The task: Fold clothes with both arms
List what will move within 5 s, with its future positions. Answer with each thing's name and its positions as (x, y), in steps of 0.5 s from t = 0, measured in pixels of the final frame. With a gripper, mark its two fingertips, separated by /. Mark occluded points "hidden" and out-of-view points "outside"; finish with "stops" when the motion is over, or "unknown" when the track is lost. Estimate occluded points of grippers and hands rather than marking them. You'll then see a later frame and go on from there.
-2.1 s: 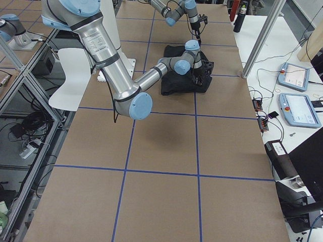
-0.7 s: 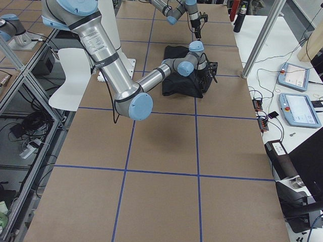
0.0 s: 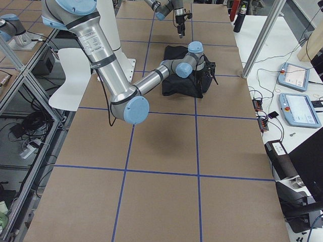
black garment: (186, 71) (186, 71) (186, 71) (186, 71) (185, 70) (185, 69) (193, 66) (198, 63) (201, 61) (204, 58) (205, 57)
robot's left gripper: (184, 36)/(181, 38) (172, 44)/(170, 46) (169, 47)/(167, 48) (168, 48)/(167, 49) (168, 48)/(167, 49) (170, 43)/(170, 43) (190, 41)/(190, 41) (211, 37)/(211, 37) (216, 31)/(215, 33) (217, 24)/(214, 30) (214, 23)/(211, 29)
robot's right gripper: (201, 81)/(200, 91) (200, 80)/(200, 90) (200, 80)/(200, 90) (200, 80)/(200, 90) (200, 80)/(200, 90) (200, 80)/(199, 90) (199, 80)/(199, 90) (199, 79)/(198, 89) (198, 79)/(197, 88) (197, 74)/(196, 84) (196, 70)/(193, 79)

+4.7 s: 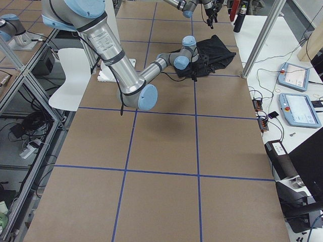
black garment: (205, 57) (205, 57) (205, 57) (205, 57) (205, 57) (202, 60) (192, 64) (187, 65) stops
robot's right gripper: (197, 72)/(196, 81) (194, 69)/(191, 78) (191, 71)/(188, 78) (190, 72)/(189, 77) (190, 74)/(190, 75) (185, 76)/(185, 77) (164, 70)/(164, 71) (156, 68)/(156, 69) (159, 68)/(159, 71) (169, 60)/(167, 69) (176, 61)/(176, 66)

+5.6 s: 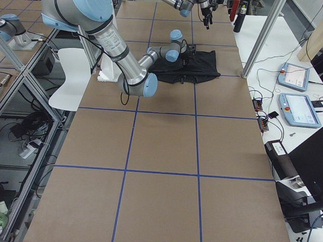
robot's right gripper: (188, 63)/(188, 68) (190, 64)/(189, 68) (189, 65)/(189, 66) (189, 67)/(189, 67) (186, 75)/(185, 75) (186, 76)/(186, 77) (186, 64)/(185, 72) (169, 60)/(166, 69) (157, 65)/(155, 73) (153, 69)/(152, 73) (153, 70)/(152, 73)

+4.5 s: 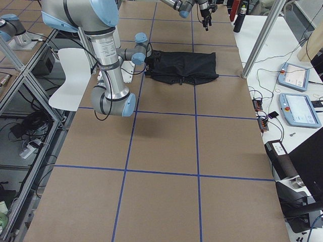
robot's left gripper: (210, 26)/(207, 31) (210, 26)/(207, 31) (210, 26)/(207, 31) (210, 26)/(207, 31) (210, 26)/(207, 31) (210, 26)/(207, 31) (209, 26)/(206, 30) (190, 33)/(188, 35) (167, 43)/(167, 44) (156, 49)/(157, 50) (151, 51)/(153, 52)
robot's right gripper: (153, 69)/(152, 73) (153, 70)/(152, 73) (153, 71)/(153, 71) (153, 73)/(153, 73) (146, 75)/(146, 75) (145, 77)/(145, 77) (157, 71)/(156, 77) (167, 69)/(165, 78) (170, 69)/(168, 79) stops

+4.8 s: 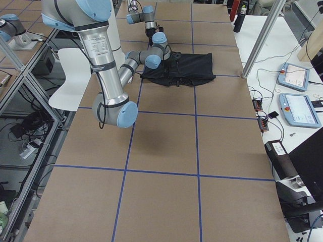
robot's right gripper: (170, 69)/(169, 79) (170, 69)/(168, 79) (170, 69)/(168, 79) (170, 69)/(168, 78) (169, 70)/(167, 80) (163, 73)/(160, 82) (156, 73)/(153, 82) (155, 75)/(152, 81) (154, 77)/(152, 82) (153, 78)/(152, 80) (153, 78)/(153, 78)

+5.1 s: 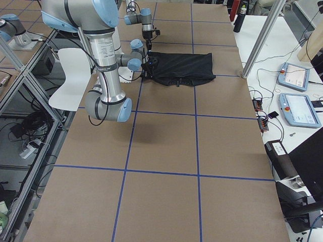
black garment: (179, 69) (178, 67) (176, 67) (173, 67) (170, 68) (172, 68) (175, 69) (177, 70) stops
robot's left gripper: (149, 55)/(149, 55) (148, 52)/(148, 52) (142, 42)/(142, 42) (143, 35)/(143, 35) (162, 42)/(162, 42) (174, 44)/(174, 44) (180, 49)/(180, 49) (183, 52)/(183, 52) (185, 49)/(186, 52) (187, 43)/(187, 47) (187, 41)/(187, 45)
robot's right gripper: (153, 78)/(153, 78) (154, 72)/(153, 73) (146, 62)/(146, 62) (142, 58)/(142, 59) (160, 64)/(160, 65) (173, 69)/(173, 70) (181, 71)/(181, 71) (187, 75)/(186, 76) (193, 73)/(191, 77) (188, 55)/(185, 64) (172, 57)/(170, 64)

